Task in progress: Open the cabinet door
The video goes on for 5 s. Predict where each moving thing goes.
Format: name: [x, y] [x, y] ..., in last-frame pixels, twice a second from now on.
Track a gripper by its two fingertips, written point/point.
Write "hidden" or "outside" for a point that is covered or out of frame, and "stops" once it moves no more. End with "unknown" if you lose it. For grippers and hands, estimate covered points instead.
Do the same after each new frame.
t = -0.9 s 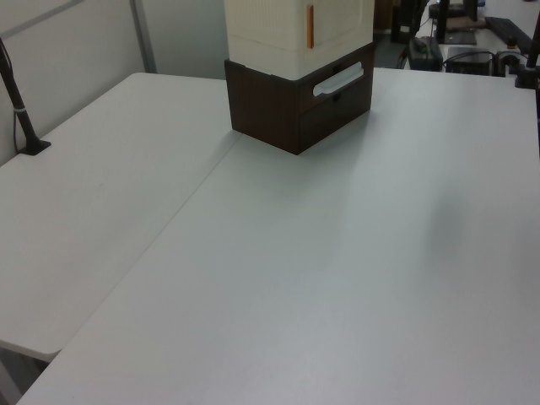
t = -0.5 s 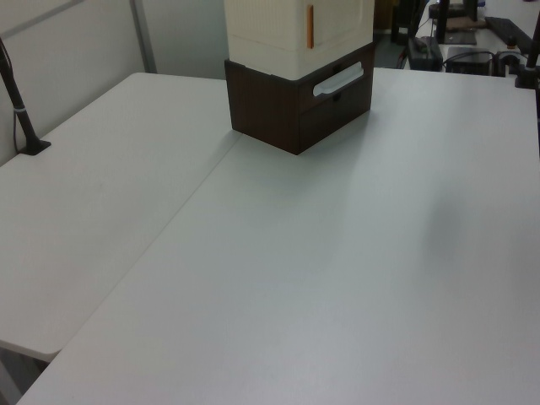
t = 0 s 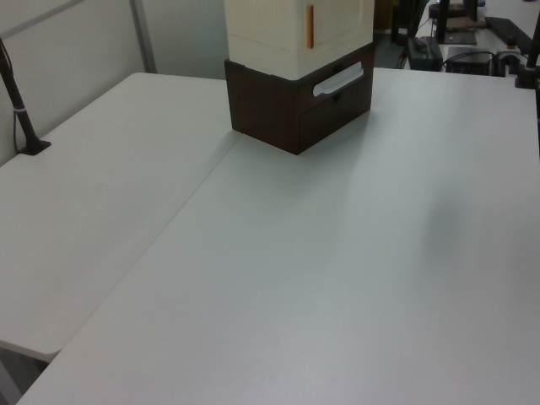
gripper: [410, 36]/[401, 48] [410, 36]/[401, 48] [403, 36]/[393, 49] [384, 41]/[374, 55] [348, 47]/[339, 55] [331, 28]/[320, 34] [320, 24]/[309, 28] [319, 16]/[307, 19] [316, 19]/[303, 23] [309, 20]/[306, 21] [311, 20]/[307, 21]

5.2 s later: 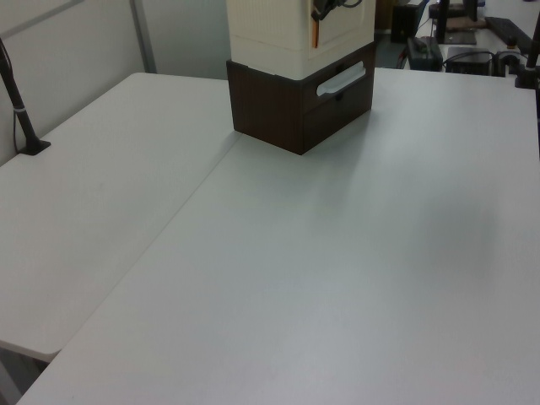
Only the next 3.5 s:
cream cabinet door with orange handle: [340, 17] [348, 18] [360, 20] [383, 20] [405, 17] [414, 13] stops
gripper: [318, 20]/[314, 21] [335, 22]/[331, 24] [358, 23]/[354, 25] [414, 17]/[409, 20] [464, 5]/[456, 12] outside outside [407, 38]/[395, 49]

